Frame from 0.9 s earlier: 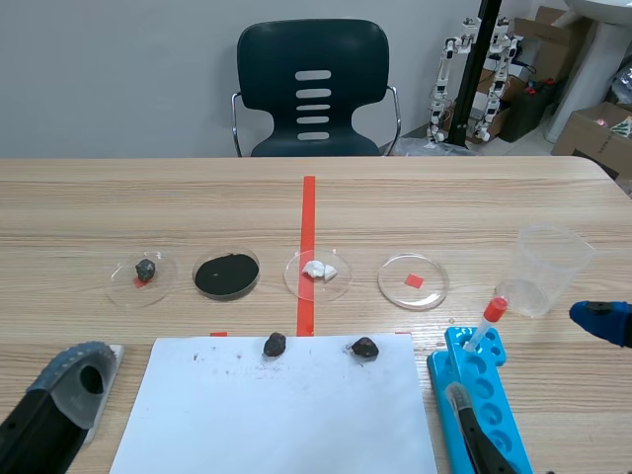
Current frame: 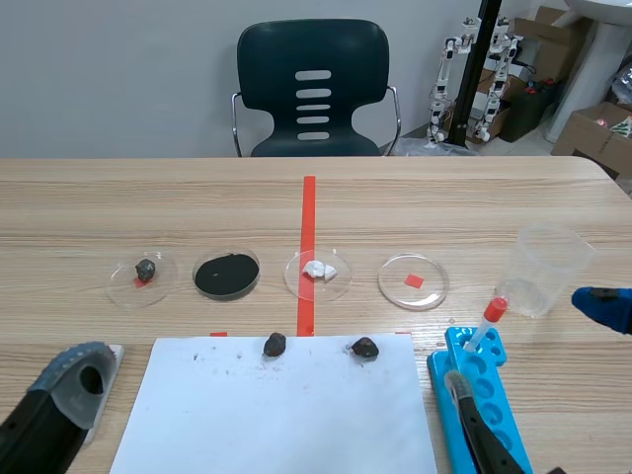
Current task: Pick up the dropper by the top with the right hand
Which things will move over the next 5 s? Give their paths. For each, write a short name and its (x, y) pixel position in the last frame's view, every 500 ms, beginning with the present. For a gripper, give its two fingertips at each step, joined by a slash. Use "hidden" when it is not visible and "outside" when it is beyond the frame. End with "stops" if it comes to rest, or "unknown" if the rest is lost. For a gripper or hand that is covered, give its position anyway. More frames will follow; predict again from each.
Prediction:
robot's right gripper: (465, 379)/(587, 302) (495, 393)/(607, 329) (483, 316)/(587, 259) (466, 317)/(554, 263) (471, 317)/(530, 276) (475, 316)/(521, 283) (479, 314)/(517, 287) (482, 316)/(512, 293) (487, 318)/(505, 304) (488, 318)/(500, 309) (489, 317)/(499, 309)

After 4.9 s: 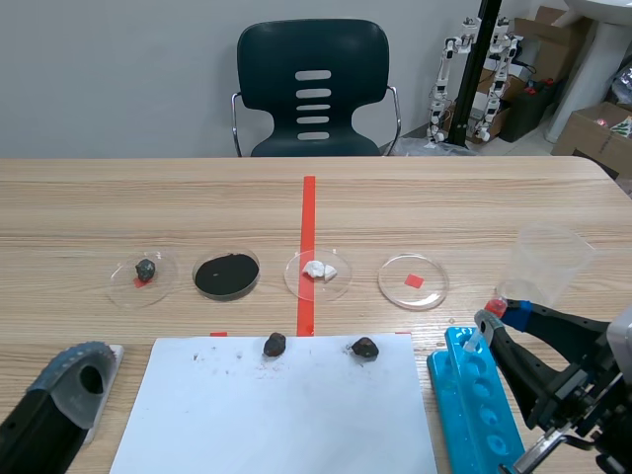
clear dropper with red top: (480, 332) (480, 331) (488, 306) (495, 282) (503, 258) (474, 295) (454, 331) (452, 350) stops
robot's right gripper: (488, 318)/(498, 309) (489, 317)/(499, 309) (494, 309)/(504, 301) (498, 291)/(509, 283) (509, 234)/(523, 224) (482, 268)/(497, 260) (458, 318)/(473, 306) (461, 322)/(475, 310) stops

